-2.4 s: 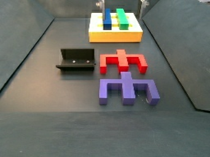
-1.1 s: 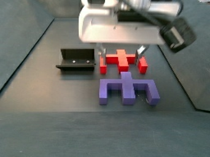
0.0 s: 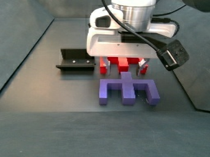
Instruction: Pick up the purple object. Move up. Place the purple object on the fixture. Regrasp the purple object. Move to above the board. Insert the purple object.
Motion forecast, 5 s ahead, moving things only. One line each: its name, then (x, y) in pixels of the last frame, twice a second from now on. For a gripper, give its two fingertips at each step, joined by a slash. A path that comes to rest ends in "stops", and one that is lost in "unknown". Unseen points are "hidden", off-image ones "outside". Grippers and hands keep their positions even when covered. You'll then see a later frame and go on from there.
purple three-pronged block: (128, 88) (128, 88) (128, 88) (131, 87) (130, 87) (131, 84) (128, 83) (132, 72) (118, 63) (100, 46) (89, 37)
gripper: (109, 73)/(135, 74) (112, 76)/(138, 76) (114, 79)/(139, 80) (119, 80)/(135, 81) (120, 80)/(132, 80) (121, 77)/(133, 77) (120, 77)/(132, 78) (122, 66)/(134, 66) (110, 58)/(122, 58) (94, 40)/(106, 40) (84, 30)/(96, 31)

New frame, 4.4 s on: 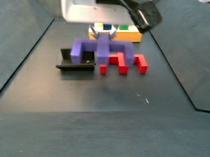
purple three-pronged block: (102, 48) (91, 38) (82, 34) (75, 33) (72, 39) (73, 45) (74, 49) (74, 52) stops
gripper: (96, 42)/(108, 43) (86, 32)/(98, 33) (76, 24)/(88, 24) (69, 21)/(80, 22) (64, 26)/(76, 27) (67, 37)/(78, 38) (61, 38)/(85, 39) (58, 32)/(83, 33) (53, 28)/(79, 29) (49, 29)/(76, 30) (47, 28)/(75, 30)

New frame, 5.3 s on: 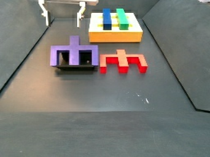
gripper: (49, 25)/(77, 27) (52, 21)/(80, 22) (58, 31)/(84, 31) (61, 41)/(85, 41) (62, 43)/(86, 42) (64, 46)/(88, 44) (65, 46)/(88, 44) (71, 44)/(82, 44) (72, 44)/(82, 43) (71, 44)/(82, 43) (68, 32)/(79, 31)

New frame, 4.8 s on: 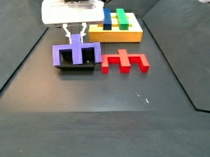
purple three-pronged block: (77, 50) hidden hidden hidden hidden hidden hidden hidden (114, 1) (114, 2) (114, 4)
gripper: (71, 43)/(81, 43) (62, 0)/outside outside outside outside outside outside outside outside outside outside

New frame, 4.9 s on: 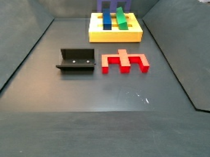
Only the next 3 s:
purple three-pronged block: (114, 3) (116, 5) (115, 6) (113, 6) (115, 8) (115, 8) (114, 10)
gripper: outside outside outside outside (110, 1)/(118, 1) (110, 1)/(118, 1) (110, 5)/(117, 5)

